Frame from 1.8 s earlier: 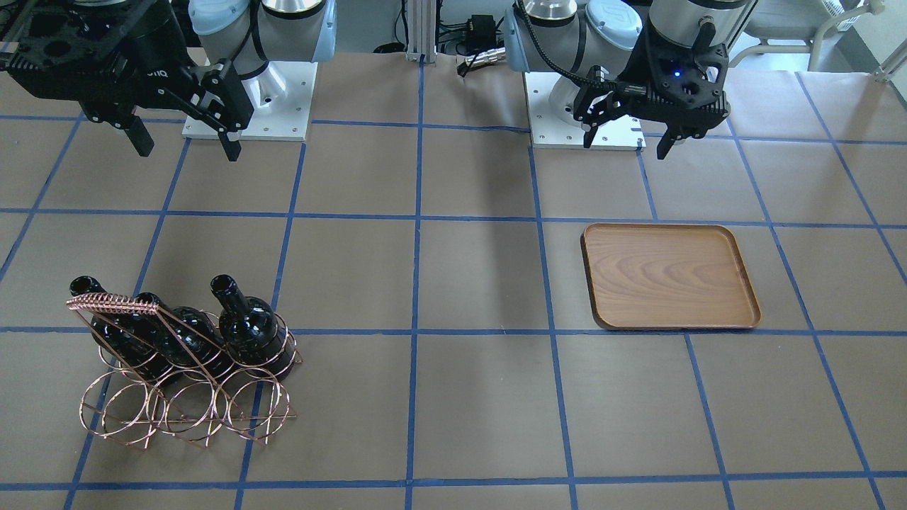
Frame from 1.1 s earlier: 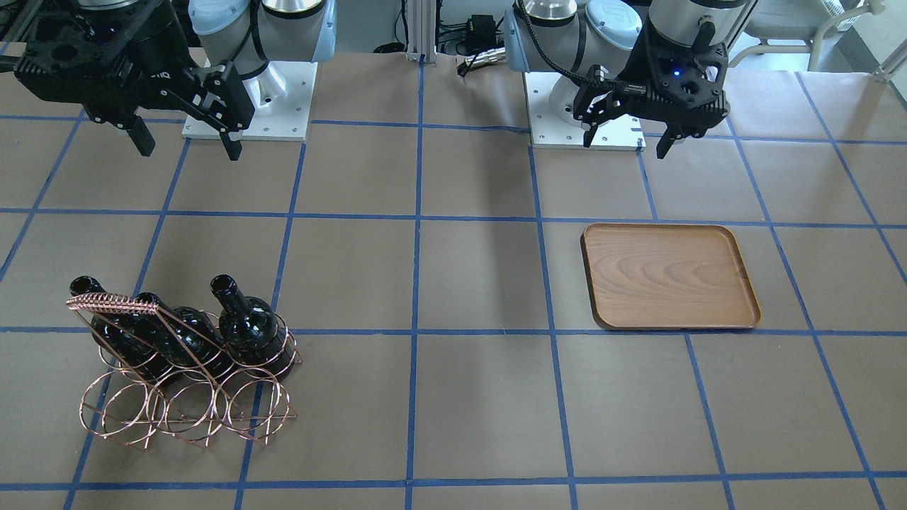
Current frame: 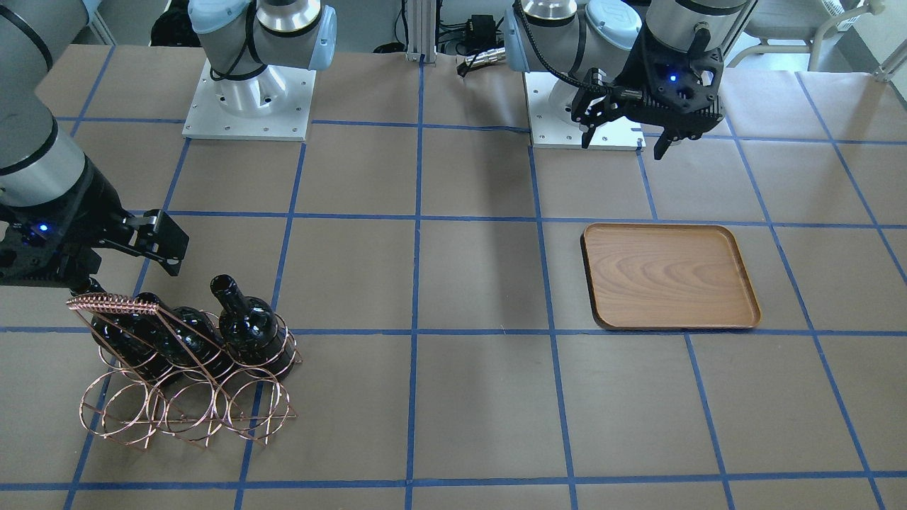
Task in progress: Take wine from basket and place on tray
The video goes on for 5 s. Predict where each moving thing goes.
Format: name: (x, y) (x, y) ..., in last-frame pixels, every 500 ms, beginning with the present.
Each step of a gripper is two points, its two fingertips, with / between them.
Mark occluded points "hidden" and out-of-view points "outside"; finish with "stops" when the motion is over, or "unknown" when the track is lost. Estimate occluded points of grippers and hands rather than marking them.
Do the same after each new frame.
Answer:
dark wine bottle: (183, 334) (183, 334) (183, 334) (184, 299) (185, 251) (186, 203) (273, 209) (367, 219) (439, 231) (476, 247) (513, 263)
robot's left gripper: (653, 156)/(587, 146) (656, 156)/(590, 146) (658, 156)/(592, 147) (656, 158)/(590, 149) (657, 158)/(591, 149) (658, 158)/(592, 149) (678, 160)/(611, 150) (722, 164)/(654, 155) (762, 165)/(697, 162) (776, 165)/(712, 164) (786, 165)/(724, 166)
robot's right gripper: (172, 266)/(96, 263) (178, 302)/(111, 299) (177, 315)/(131, 313) (168, 316)/(143, 315) (140, 284)/(112, 282) (148, 160)/(119, 158) (260, 145)/(235, 140) (384, 171)/(363, 165) (469, 208)/(448, 200) (532, 237)/(512, 228) (551, 243)/(531, 234)

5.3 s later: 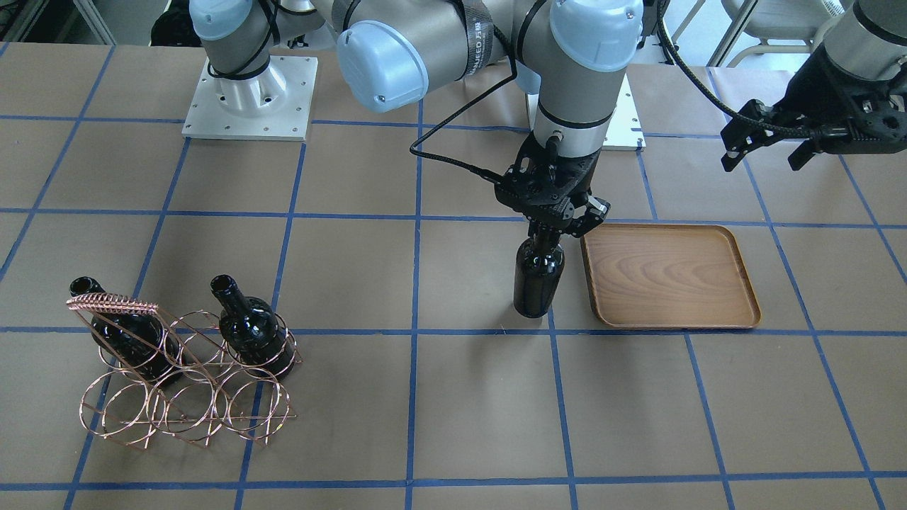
robot's left gripper: (789, 166)/(727, 167) (789, 167)/(727, 168) (789, 167)/(727, 167) (786, 169)/(723, 169) (714, 176)/(649, 176) (625, 197)/(559, 191) (586, 226)/(525, 217) (571, 237)/(521, 229) (563, 240)/(526, 234) (546, 239)/(541, 238) (557, 240)/(536, 237)
robot's right gripper: (552, 244)/(532, 235) (549, 246)/(528, 236) (563, 248)/(514, 225) (516, 233)/(453, 209) (373, 179)/(302, 167) (236, 146)/(154, 142) (214, 126)/(130, 123) stops

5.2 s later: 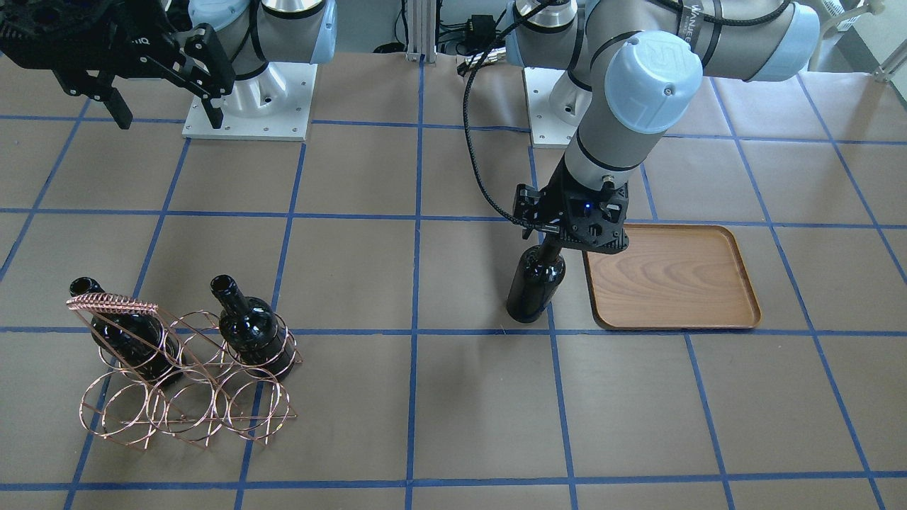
dark wine bottle: (536, 278) (536, 278) (535, 279) (534, 280) (568, 281) (609, 277) (659, 258) (675, 254) (691, 250) (707, 247) (706, 248)
robot's left gripper: (568, 240)/(528, 234) (582, 244)/(525, 236) (565, 245)/(535, 241) (559, 245)/(539, 242) (577, 246)/(557, 243) (644, 239)/(622, 237) (698, 221)/(678, 218) (732, 211)/(713, 208) (748, 211)/(730, 209) (747, 216)/(728, 214) (745, 217)/(726, 216)

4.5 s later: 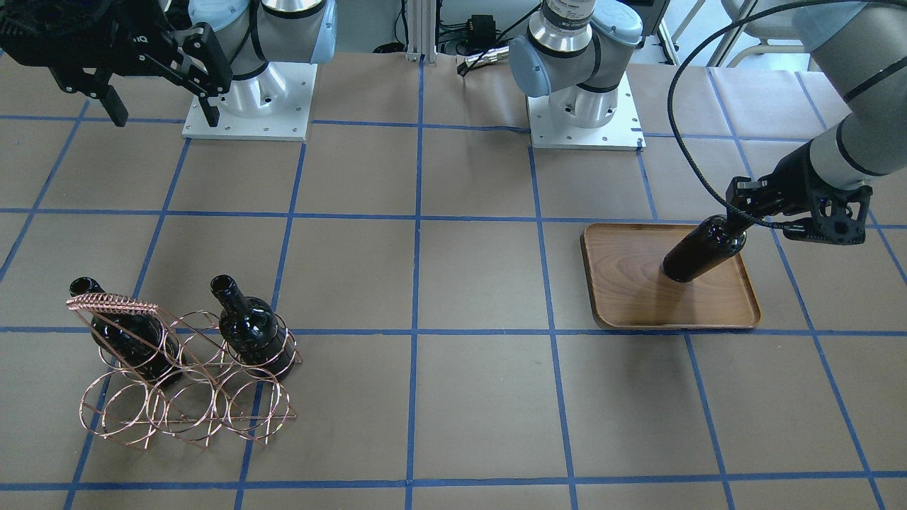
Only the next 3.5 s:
robot's left gripper: (747, 216)/(728, 214) (745, 217)/(726, 216) (744, 218)/(725, 217) (747, 215)/(725, 213) (759, 206)/(719, 202) (769, 184)/(707, 181) (695, 167)/(626, 163) (647, 154)/(577, 145)

